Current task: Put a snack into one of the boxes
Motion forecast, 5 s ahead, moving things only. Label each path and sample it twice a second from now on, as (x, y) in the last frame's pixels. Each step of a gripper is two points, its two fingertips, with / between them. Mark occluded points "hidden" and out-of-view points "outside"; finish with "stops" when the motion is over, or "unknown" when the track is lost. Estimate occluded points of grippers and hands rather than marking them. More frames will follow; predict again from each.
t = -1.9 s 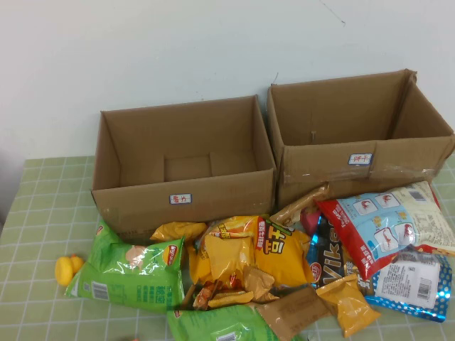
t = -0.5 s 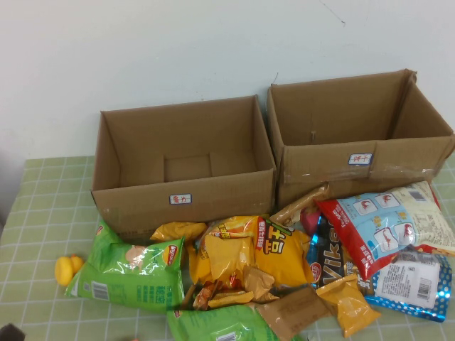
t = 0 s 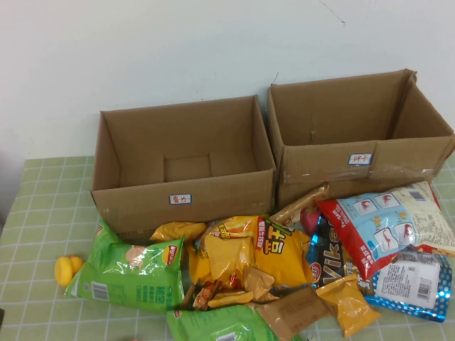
green Lay's chip bag: (128, 271) (128, 271) (128, 271) (128, 271) (128, 271) (128, 271) (130, 272) (134, 266) (137, 264) (138, 272) (138, 278)
robot's left gripper: outside (1, 223)/(1, 223) (168, 227)/(168, 227) (243, 275)/(247, 281) (167, 254)/(203, 275) (162, 252)/(196, 267) (163, 250)/(194, 268) (172, 264)/(173, 264) (167, 240)/(167, 240) (165, 235)/(183, 246) (169, 247)/(198, 261)

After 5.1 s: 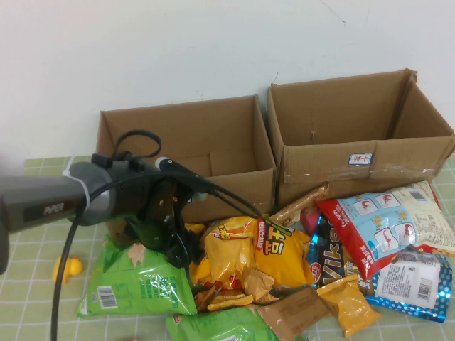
green Lay's chip bag: (138, 278) (132, 282) (148, 253) (144, 263) (107, 301) (107, 301) (109, 295) (111, 289) (114, 283) (90, 169) (135, 97)
robot's left gripper: (170, 244)/(198, 257) (175, 253)/(190, 260) (174, 216)/(174, 216) (169, 84)/(169, 84) (149, 143)/(152, 144) (90, 279)/(125, 282) (82, 301)/(116, 293) (104, 317)/(128, 311) (118, 276)/(119, 276) (88, 141)/(88, 141) (139, 75)/(140, 75)

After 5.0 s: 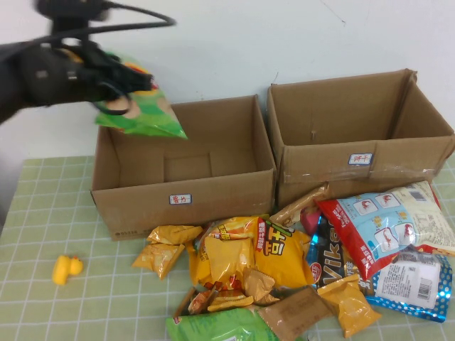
green Lay's chip bag: (135, 97) (158, 146) (148, 147) (141, 148) stops
robot's left gripper: (139, 75)/(140, 75) (165, 125)/(186, 126) (130, 45)/(131, 45) (110, 111)/(111, 111) (137, 239)/(137, 239) (166, 227)/(191, 242) (185, 219)/(207, 239) (183, 230)/(195, 241) (204, 218)/(204, 218) (197, 208)/(205, 220) (183, 232)/(200, 265)

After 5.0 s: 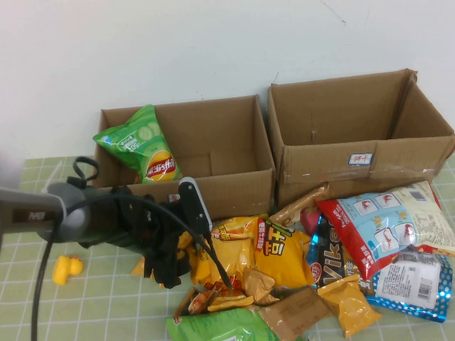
small yellow snack packet: (178, 239) (178, 240) (189, 240) (231, 170) (279, 83) (304, 52) hidden hidden hidden hidden hidden
small yellow snack packet: (158, 266) (158, 266) (157, 273) (158, 276) (160, 278) stops
robot's left gripper: (183, 232)/(200, 265) (178, 233)/(192, 258) (192, 235)/(195, 240) (214, 215)/(216, 219) (268, 61)/(273, 64) (329, 79)/(333, 80) (329, 74)/(357, 87) (308, 65)/(309, 66) (189, 168)/(189, 168) (169, 269)/(171, 272) (161, 272)/(189, 283)

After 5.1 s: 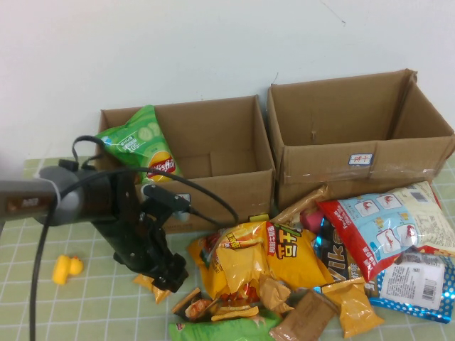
small yellow snack packet: (161, 279) (160, 281) (164, 261) (203, 127) (281, 88) (306, 107) hidden hidden hidden hidden hidden
robot's left gripper: (164, 272)/(191, 284) (165, 271)/(190, 285) (166, 287)/(181, 296) (203, 109)/(221, 117) (297, 92)/(315, 99) (311, 99)/(328, 103) (304, 102)/(332, 109) (281, 54)/(281, 55) (183, 119)/(183, 119) (128, 251)/(129, 251) (96, 292)/(96, 292)

